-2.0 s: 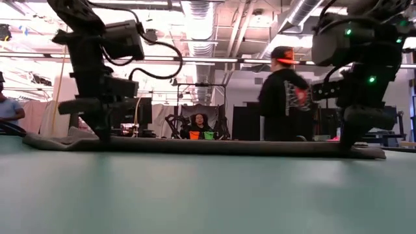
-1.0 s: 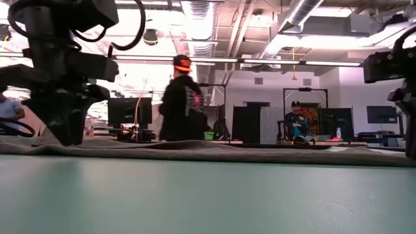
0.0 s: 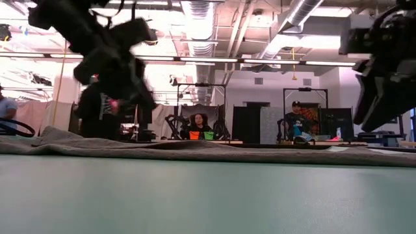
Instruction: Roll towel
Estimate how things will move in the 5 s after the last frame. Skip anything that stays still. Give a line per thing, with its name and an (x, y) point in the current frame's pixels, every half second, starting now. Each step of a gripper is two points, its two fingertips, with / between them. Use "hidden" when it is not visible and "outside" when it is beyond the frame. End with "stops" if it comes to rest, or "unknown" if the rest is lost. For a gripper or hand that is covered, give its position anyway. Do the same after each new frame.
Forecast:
robot's left gripper: (155, 107)/(150, 111) (91, 128)/(91, 129) (64, 131)/(64, 131) (57, 116)/(57, 116) (43, 131)/(43, 131) (36, 147)/(36, 147) (35, 148)/(35, 148) (33, 149)/(33, 149) (36, 150)/(36, 150) (59, 112)/(59, 112) (65, 126)/(65, 126)
robot's right gripper: (366, 139)/(356, 131) (353, 129)/(346, 121) (207, 91)/(211, 87) (122, 116)/(124, 109) (75, 119)/(80, 111) (87, 139)/(92, 131) (113, 135)/(119, 127) (96, 106)/(102, 103) (92, 111)/(95, 109) (94, 118)/(95, 118) (95, 138)/(95, 138)

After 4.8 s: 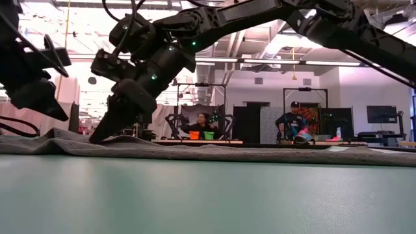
robot's left gripper: (67, 118)/(67, 118) (65, 134)/(65, 134) (70, 139)/(70, 139) (91, 124)/(91, 124) (88, 140)/(88, 140) (88, 124)/(88, 124) (116, 95)/(116, 95) (96, 113)/(96, 113) (48, 151)/(48, 151) (95, 138)/(95, 138) (159, 118)/(159, 118)
robot's right gripper: (91, 137)/(91, 137) (94, 136)/(95, 136) (97, 137)/(97, 137) (96, 152)/(96, 152) (97, 152)/(97, 152) (97, 153)/(97, 152) (140, 99)/(139, 99) (258, 108)/(258, 108) (293, 99)/(293, 99) (280, 91)/(280, 91) (278, 91)/(278, 91)

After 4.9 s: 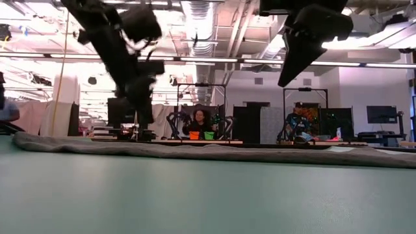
grey towel: (216, 153) (216, 153) (214, 154) (202, 160) (202, 160) (202, 160) (202, 160) (204, 159) (205, 159) (213, 140) (217, 130)
robot's left gripper: (154, 122)/(154, 122) (183, 132)/(183, 132) (130, 169)/(130, 169) (117, 107)/(117, 107) (144, 58)/(143, 58) (205, 86)/(176, 105) (339, 146)/(320, 183) (317, 158)/(311, 187) (288, 165)/(288, 165) (242, 75)/(242, 75) (233, 69)/(233, 69)
robot's right gripper: (277, 91)/(277, 91) (281, 88)/(281, 88) (276, 84)/(276, 84) (226, 96)/(226, 95) (311, 121)/(301, 119) (405, 100)/(347, 97) outside outside outside/(395, 96) (412, 133)/(358, 113) (393, 154)/(348, 131)

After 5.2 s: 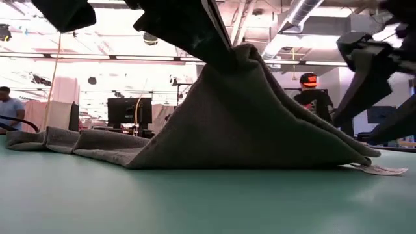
grey towel: (216, 130) (213, 131) (211, 132) (213, 116) (206, 91) (195, 98) (142, 111) (118, 111) (112, 102) (108, 99) (110, 104)
robot's left gripper: (233, 66)/(233, 66) (223, 72)/(223, 72) (220, 73)/(220, 73) (229, 57)/(229, 57) outside outside outside outside outside outside outside
robot's right gripper: (367, 155)/(332, 132) (354, 186)/(329, 156) (338, 180)/(323, 158) (319, 149)/(318, 148) (409, 10)/(405, 11) outside outside outside (198, 5)/(198, 5) (210, 29)/(210, 28) (210, 28)/(209, 27)

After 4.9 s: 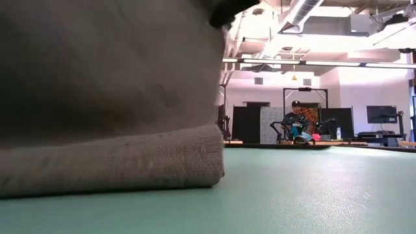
grey towel: (105, 99) (130, 127) (140, 124) (138, 124) (126, 134) (110, 148) (104, 152) (98, 156) (99, 157) stops
robot's left gripper: outside outside outside (176, 43)/(185, 45) outside outside (44, 1)/(43, 1) (36, 31)/(36, 31) (19, 41)/(19, 41) (15, 45)/(15, 45) (13, 48)/(13, 48)
robot's right gripper: (210, 26)/(210, 26) (207, 23)/(207, 23) (208, 24)/(208, 24) (210, 29)/(210, 29) (150, 50)/(150, 50) (130, 97)/(130, 97) (127, 107)/(129, 103) (167, 19)/(167, 20) (221, 61)/(209, 64) (218, 153)/(205, 144) (212, 159)/(208, 155)

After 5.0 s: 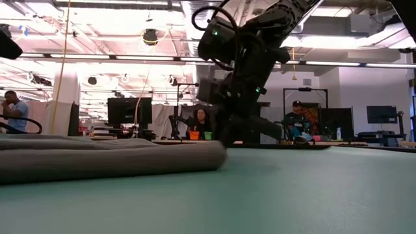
grey towel: (101, 158) (107, 157) (105, 156) (101, 154) (94, 149) (89, 146) (88, 148) (88, 150) (88, 150) (88, 150) (91, 153)
robot's left gripper: (13, 48)/(13, 48) (17, 51)/(17, 51) outside outside outside outside outside (6, 59)/(6, 59) (63, 94)/(60, 97) (68, 61)/(65, 60) (74, 26)/(72, 24)
robot's right gripper: (212, 159)/(208, 155) (176, 119)/(175, 118) (129, 101)/(129, 101) (95, 100)/(95, 100) (81, 86)/(81, 86) (77, 78)/(78, 77) (65, 82)/(67, 79) (147, 53)/(141, 52) outside (171, 69)/(171, 69) (171, 171)/(171, 171)

